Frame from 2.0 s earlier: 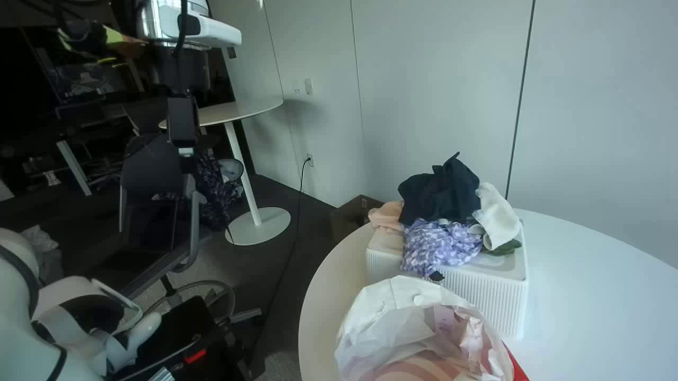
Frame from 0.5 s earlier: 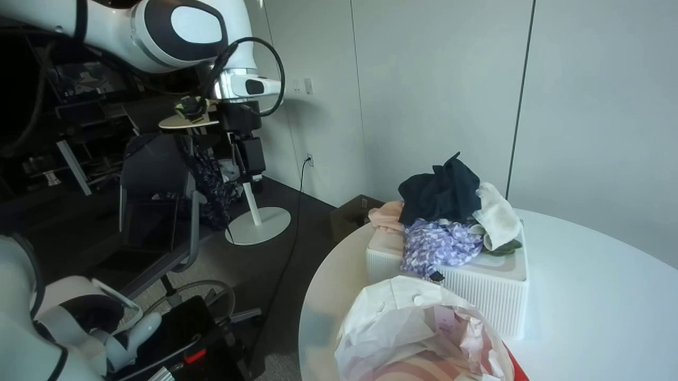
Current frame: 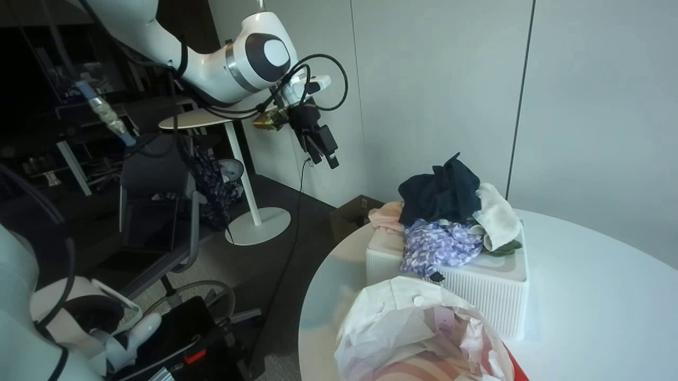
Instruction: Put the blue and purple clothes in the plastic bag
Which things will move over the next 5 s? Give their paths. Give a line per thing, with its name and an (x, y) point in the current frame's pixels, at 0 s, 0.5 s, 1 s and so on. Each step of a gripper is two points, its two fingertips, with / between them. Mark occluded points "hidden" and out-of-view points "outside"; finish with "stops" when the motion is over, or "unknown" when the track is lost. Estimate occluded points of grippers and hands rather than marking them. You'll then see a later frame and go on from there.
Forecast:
dark blue garment: (440, 194) (440, 194) (440, 194) (440, 194) (441, 194) (440, 182) (438, 156) (435, 130) (429, 140) (419, 180) (413, 218)
gripper: (336, 166)/(320, 163) (395, 164)/(377, 161) (431, 179)/(413, 175) (443, 194)/(428, 189) (440, 200)/(434, 197) (439, 172)/(437, 172) (441, 82)/(439, 82) outside outside outside (416, 60)/(416, 61)

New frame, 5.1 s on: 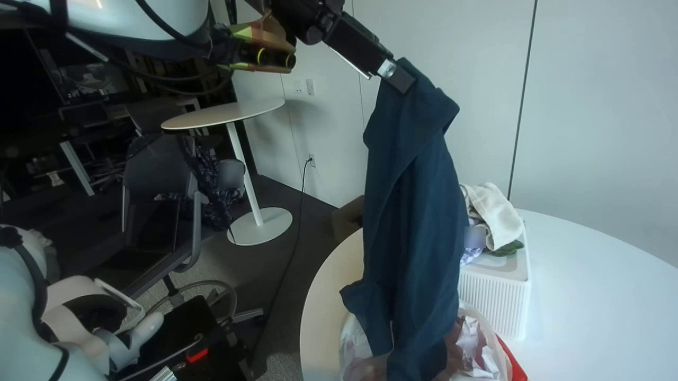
dark blue garment: (411, 228) (400, 274) (367, 311) (363, 313) (397, 295) (408, 317) (403, 340) (402, 351) (405, 357) (408, 363) (406, 358)
gripper: (414, 85)/(415, 85) (396, 168)/(397, 167) (363, 239)/(364, 238) (373, 240)/(373, 239) (415, 189)/(414, 188) (420, 255)/(420, 254) (394, 310)/(394, 308) (356, 325)/(356, 323) (388, 340)/(387, 339) outside (420, 365)/(414, 352)

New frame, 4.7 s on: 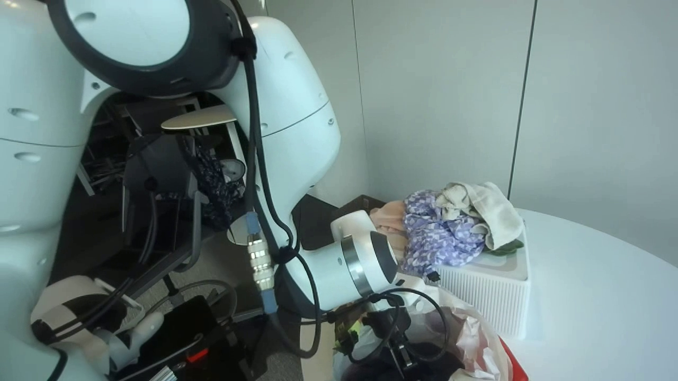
dark blue garment: (408, 364) (403, 354) (374, 329) stops
white and red plastic bag: (427, 339) (428, 333) (404, 325) stops
gripper: outside (417, 338)/(408, 322) (383, 257)/(377, 254) (347, 219)/(346, 229) (345, 213)/(337, 210) (347, 214)/(339, 211) (377, 203)/(371, 197) (403, 215)/(404, 201) (421, 219)/(427, 200) (431, 222)/(436, 206) (436, 215)/(437, 211)

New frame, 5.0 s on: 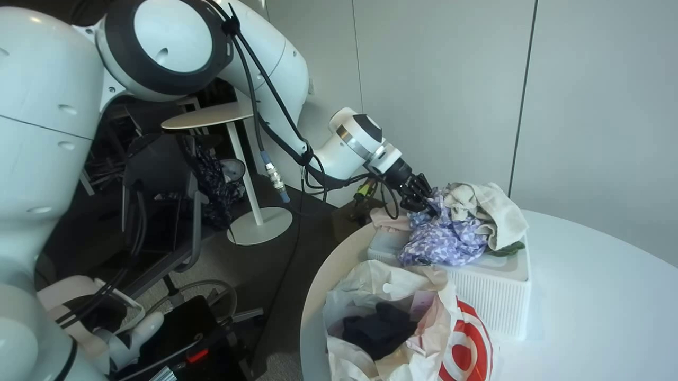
purple checkered garment: (443, 232) (445, 216) (442, 188) (438, 160) (442, 128) (447, 105) (447, 104) (438, 137) (413, 201) (395, 213) (376, 222)
gripper: (436, 215)/(437, 211) (440, 187)/(441, 184) (428, 145)/(429, 142) (435, 102)/(437, 100) (444, 66)/(446, 63) (452, 26)/(454, 23) outside (434, 13)/(439, 9) (407, 93)/(413, 90) (382, 103)/(388, 100) (350, 113)/(355, 111)

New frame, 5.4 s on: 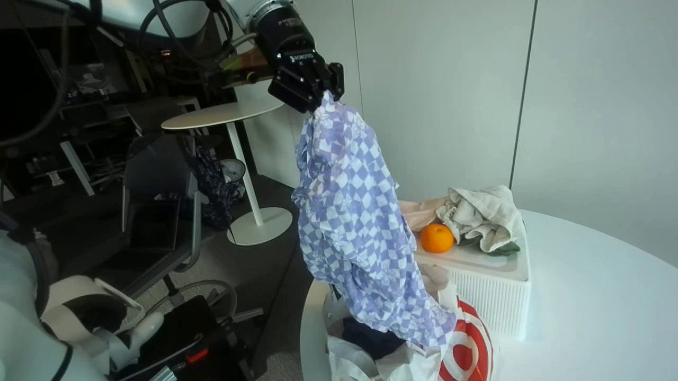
purple checkered garment: (360, 229) (346, 276) (350, 298) (367, 311) (367, 330) (356, 334) (358, 336) (367, 339) (378, 349) stops
gripper: (341, 127)/(345, 125) (328, 197)/(333, 196) (347, 231)/(350, 229) (379, 252)/(381, 249) (367, 298)/(370, 296) (340, 313)/(344, 313) (353, 308)/(356, 307) (381, 311)/(384, 309) (416, 338)/(418, 335) (406, 352)/(409, 350) (397, 333)/(413, 326)

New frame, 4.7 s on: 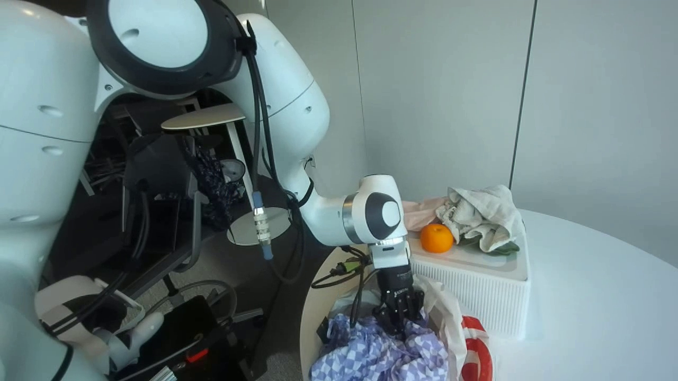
gripper: (404, 350)/(410, 345) (386, 297)/(412, 292) (365, 260)/(402, 263) (360, 265)/(397, 267) (353, 274)/(396, 277) (353, 333)/(405, 326) (343, 350)/(396, 341) (314, 367)/(366, 362) (317, 352)/(365, 347) (319, 359)/(364, 353) (329, 371)/(368, 360)

